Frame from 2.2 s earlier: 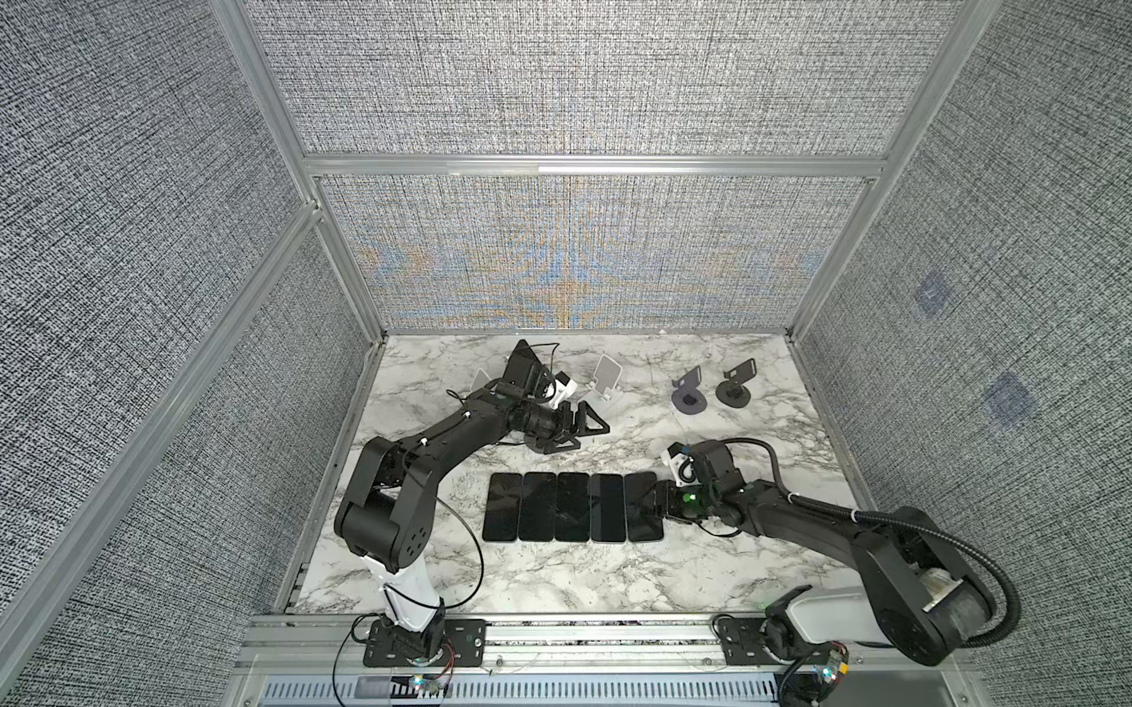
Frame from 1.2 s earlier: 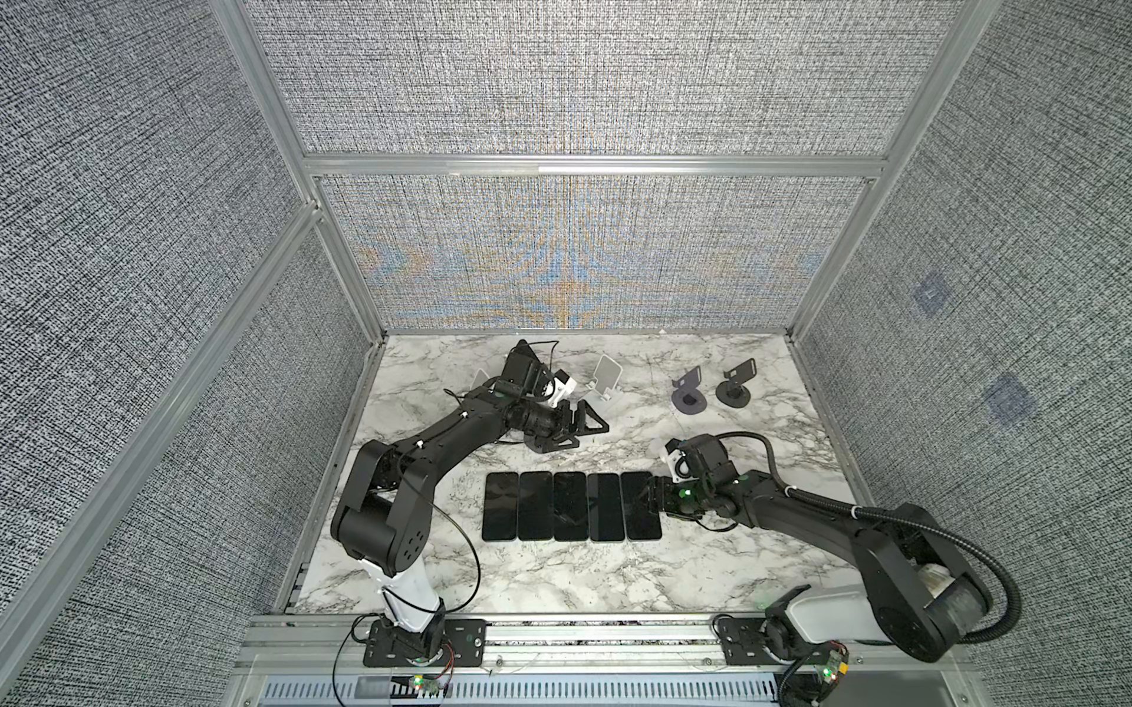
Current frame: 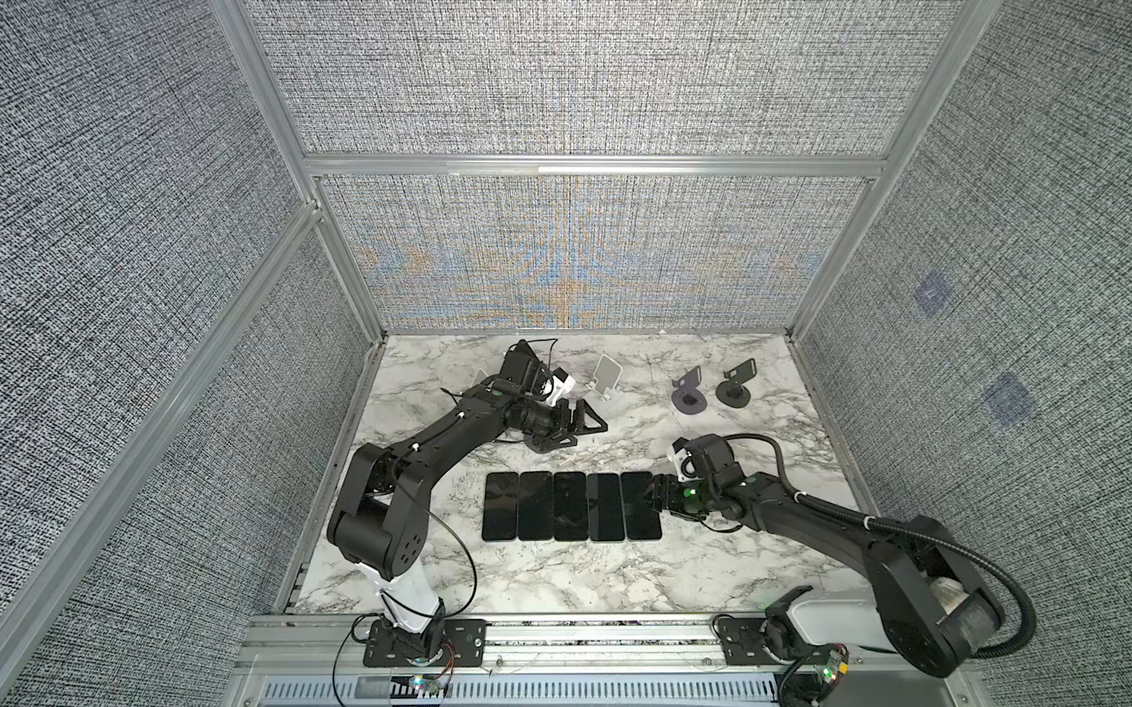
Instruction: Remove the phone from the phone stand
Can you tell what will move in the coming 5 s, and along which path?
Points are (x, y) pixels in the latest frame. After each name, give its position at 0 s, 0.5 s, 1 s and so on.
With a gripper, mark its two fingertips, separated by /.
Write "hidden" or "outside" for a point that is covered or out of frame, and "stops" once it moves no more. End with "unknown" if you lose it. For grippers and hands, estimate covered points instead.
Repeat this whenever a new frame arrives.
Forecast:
black smartphone: (534, 369) (534, 369) (534, 369) (534, 369) (534, 369) (534, 369) (531, 368) (532, 358) (543, 361) (564, 395) (588, 427)
robot's left gripper: (578, 442)/(606, 428) (548, 401)/(580, 390) (497, 366)/(529, 355) (504, 364)/(527, 356) (513, 363)/(529, 357) (520, 360)/(527, 358) (520, 357)/(523, 356) (521, 348)/(524, 347) (529, 342)/(532, 342) (554, 388)/(556, 388) (578, 410)/(579, 412)
robot's right gripper: (638, 498)/(660, 505) (649, 482)/(672, 486) (657, 482)/(679, 484) (671, 489)/(694, 493) (673, 494)/(696, 497) (673, 495)/(696, 499) (674, 493)/(697, 497) (671, 490)/(692, 493) (658, 483)/(675, 480) (644, 467)/(653, 459) (632, 445)/(633, 436)

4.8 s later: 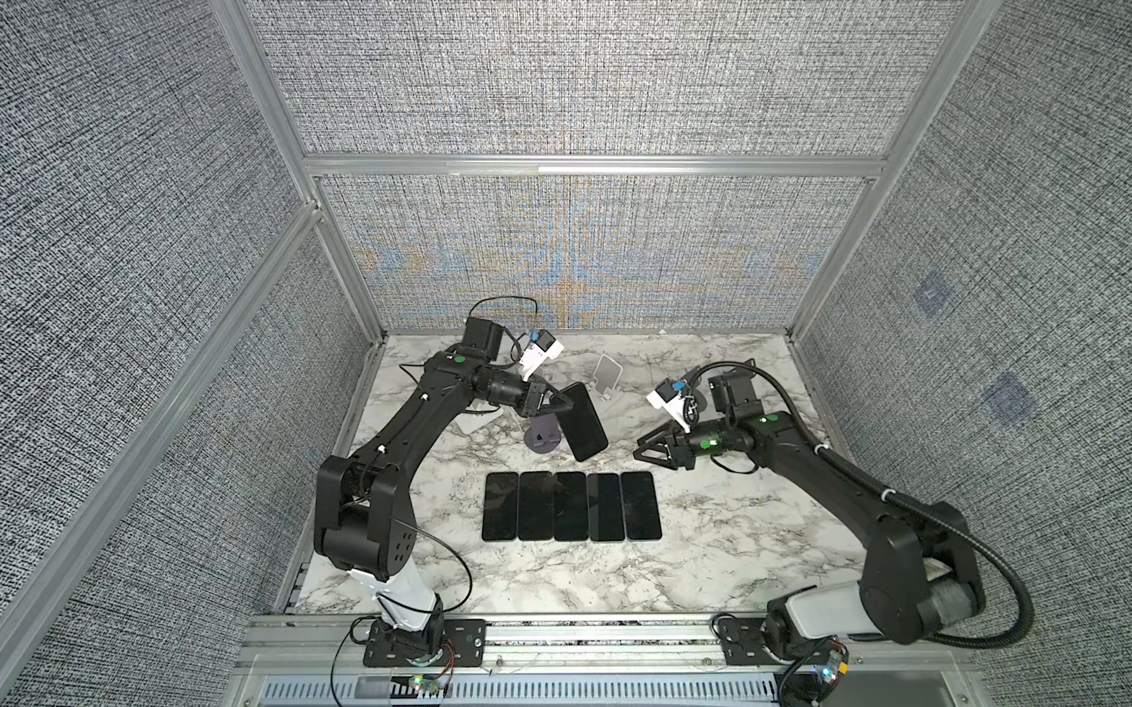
black smartphone: (582, 421) (596, 437) (600, 438) (605, 439) (608, 440) (635, 437) (668, 463) (687, 483) (685, 491) (683, 498) (676, 500)
robot's left gripper: (570, 404)/(572, 405) (586, 417)/(587, 419) (593, 426)/(593, 427) (597, 423)/(597, 425) (595, 412)/(600, 428) (591, 406)/(599, 425) stops
robot's right gripper: (634, 454)/(638, 446) (624, 446)/(622, 437) (607, 450)/(605, 445) (602, 444)/(602, 444) (604, 440)/(603, 440) (631, 437)/(631, 437) (659, 463)/(659, 463) (693, 487)/(693, 487) (684, 499)/(684, 499) (675, 496)/(675, 496) (670, 499)/(670, 499)

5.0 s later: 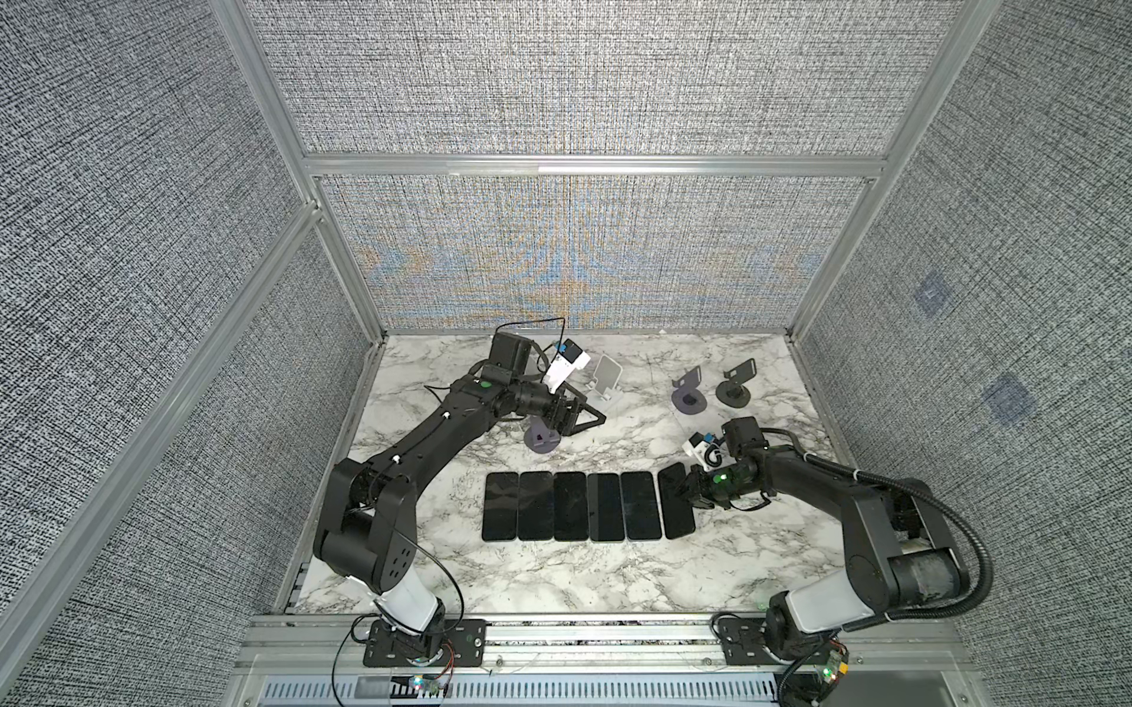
robot's left gripper: (587, 401)/(604, 420) (586, 402)/(604, 420) (587, 404)/(604, 423) (588, 406)/(605, 425) (589, 407)/(606, 426) (590, 407)/(607, 427) (587, 402)/(605, 423) (486, 373)/(531, 395) (384, 434)/(435, 426) (393, 443)/(440, 433) (404, 431)/(450, 423)
robot's right gripper: (670, 499)/(670, 499) (667, 498)/(667, 498) (666, 495)/(672, 497) (666, 494)/(677, 498) (668, 496)/(683, 501) (671, 494)/(688, 499) (681, 473)/(699, 475) (695, 449)/(735, 446) (705, 443)/(748, 439) (707, 438)/(751, 436) (708, 430)/(751, 428)

